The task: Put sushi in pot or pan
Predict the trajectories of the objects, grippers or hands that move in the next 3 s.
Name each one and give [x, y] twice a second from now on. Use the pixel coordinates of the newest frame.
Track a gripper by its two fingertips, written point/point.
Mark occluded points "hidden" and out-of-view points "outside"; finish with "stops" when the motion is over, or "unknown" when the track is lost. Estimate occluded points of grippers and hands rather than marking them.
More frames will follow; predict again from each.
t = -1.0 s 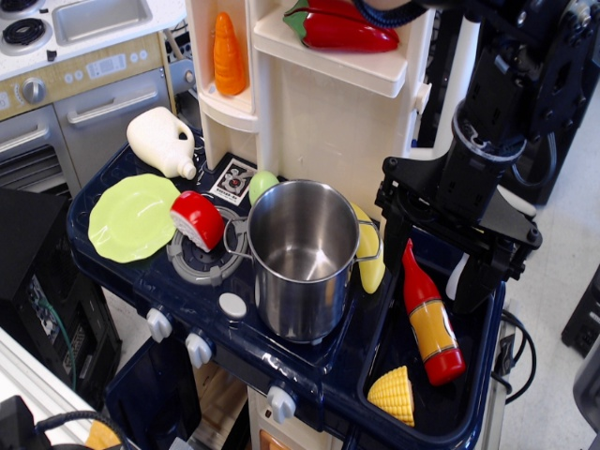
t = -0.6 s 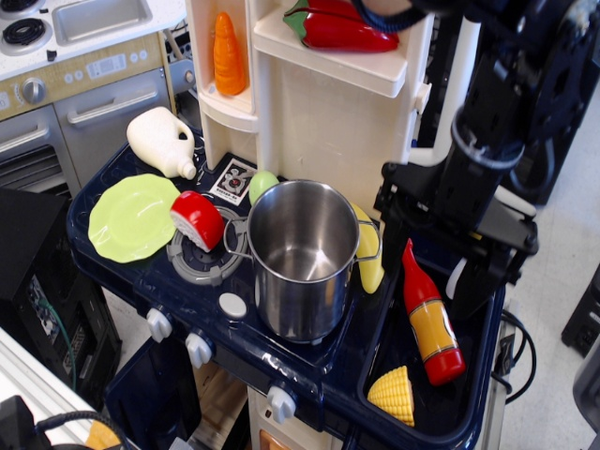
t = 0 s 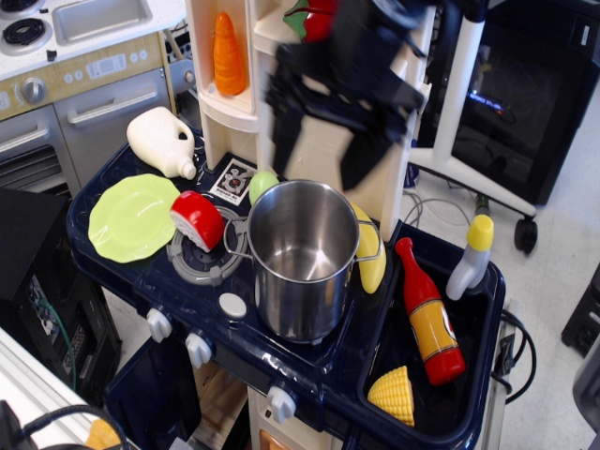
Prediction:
red and white sushi piece: [197, 220] [197, 220] [198, 220] [198, 220] [199, 220] [182, 212] [185, 168]
black robot gripper: [278, 173]/[348, 189] [213, 140]/[275, 140] [198, 171]/[255, 163] [182, 201]/[235, 185] [167, 232]/[216, 207] [149, 227]/[196, 202] [150, 184]/[197, 161]

